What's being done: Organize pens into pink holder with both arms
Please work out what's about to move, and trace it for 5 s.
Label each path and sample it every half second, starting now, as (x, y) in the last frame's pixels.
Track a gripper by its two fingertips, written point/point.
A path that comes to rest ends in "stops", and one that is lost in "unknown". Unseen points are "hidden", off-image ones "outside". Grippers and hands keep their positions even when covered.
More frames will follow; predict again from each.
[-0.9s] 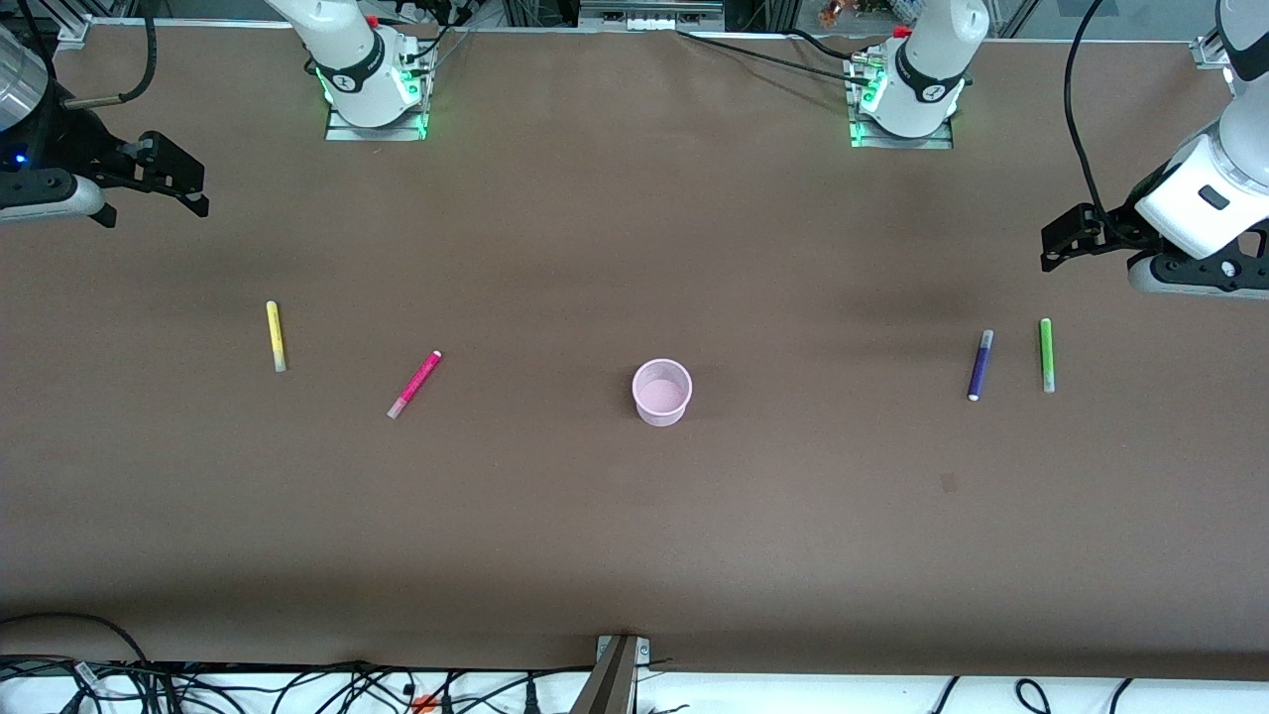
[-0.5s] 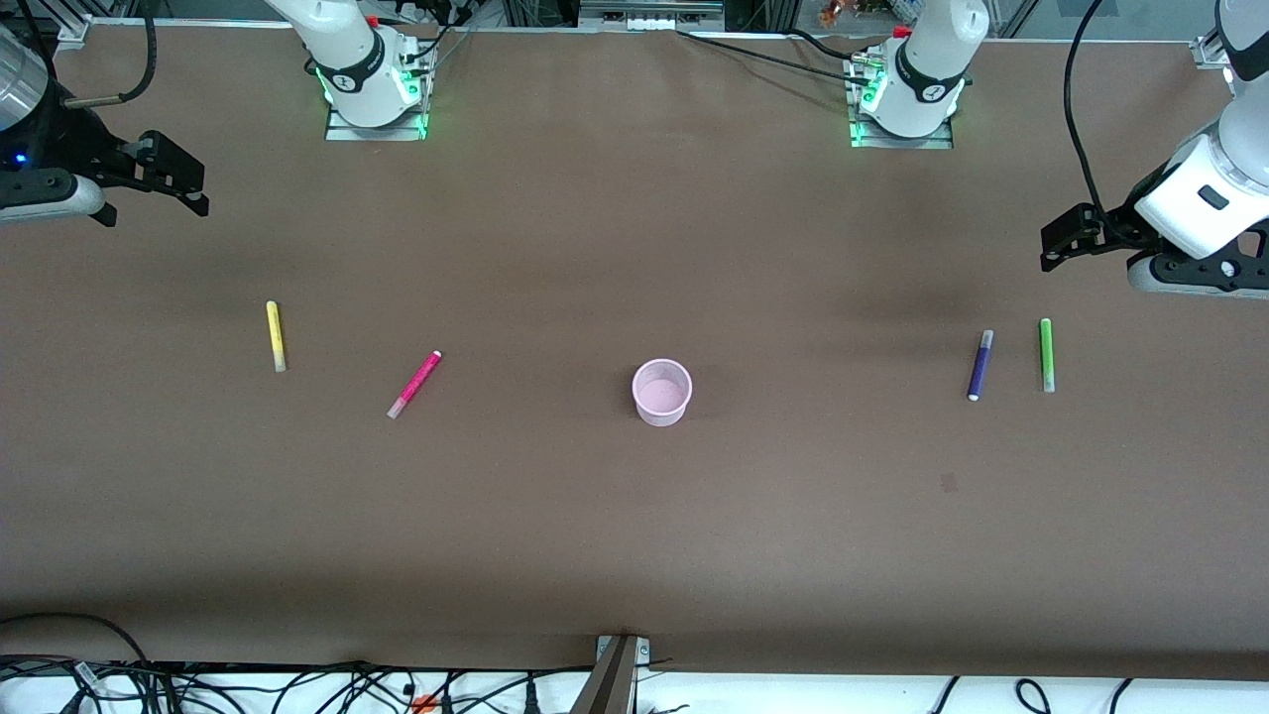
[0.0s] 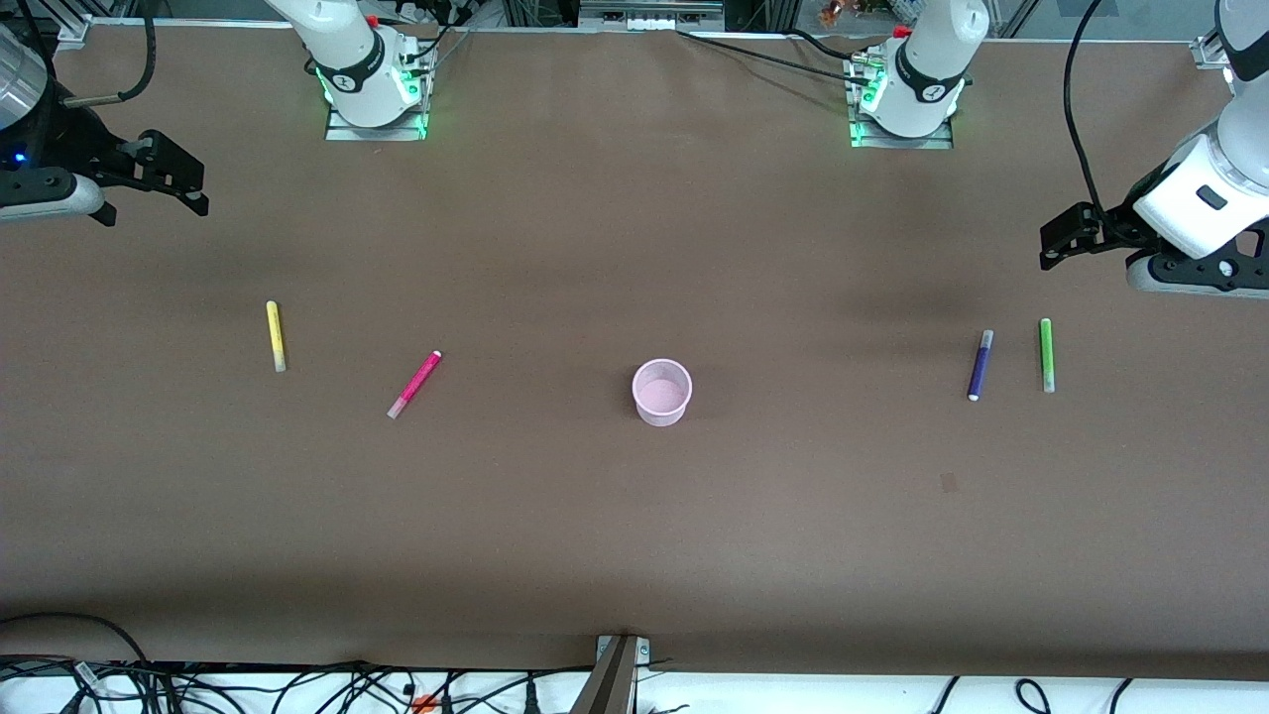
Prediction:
purple pen: (980, 365) (980, 365) (980, 365) (980, 365) hidden hidden hidden hidden (894, 373) (785, 405) (685, 404)
robot's left gripper: (1043, 261)/(1122, 267) (1007, 255)/(1077, 260) (969, 296)/(1031, 302) (942, 355)/(997, 369) (959, 373)/(1005, 402) (951, 370)/(991, 397) (960, 374)/(969, 380) (949, 364)/(958, 370) (890, 378)/(898, 385) (772, 417)/(779, 427) (651, 407)/(657, 418)
robot's right gripper: (117, 219)/(201, 209) (118, 231)/(202, 221) (151, 272)/(228, 262) (213, 305)/(280, 294) (291, 334)/(352, 337) (374, 366)/(423, 383) (407, 367)/(442, 383) (414, 369)/(436, 379) (420, 370)/(429, 374) (420, 366)/(428, 370) (430, 350)/(437, 356)

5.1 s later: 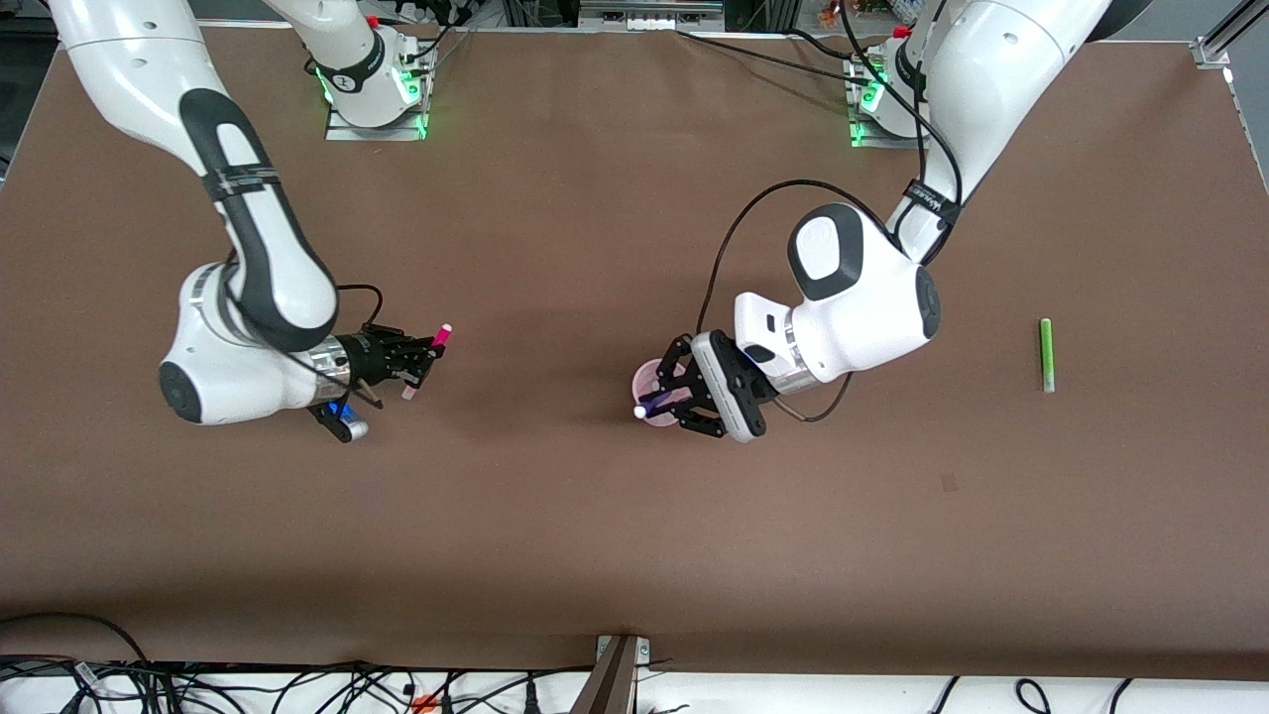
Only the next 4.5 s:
pink pen: (426, 363) (437, 347) (464, 343) (534, 351) (615, 358) (640, 362) (666, 365) (674, 372) (672, 379) (669, 387)
robot's left gripper: (643, 400)/(648, 411) (636, 380)/(639, 392) (625, 322)/(636, 376) (741, 239)/(774, 292) (879, 270)/(940, 306) (1040, 288)/(1128, 311) (1089, 297)/(1176, 304) (1064, 257)/(1151, 265) stops
robot's right gripper: (433, 343)/(441, 349) (437, 324)/(442, 331) (469, 322)/(473, 333) (544, 331)/(547, 342) (647, 342)/(649, 353) (687, 337)/(689, 347) (694, 345)/(695, 356) (690, 350)/(693, 367) (673, 344)/(680, 396) (601, 343)/(630, 382)

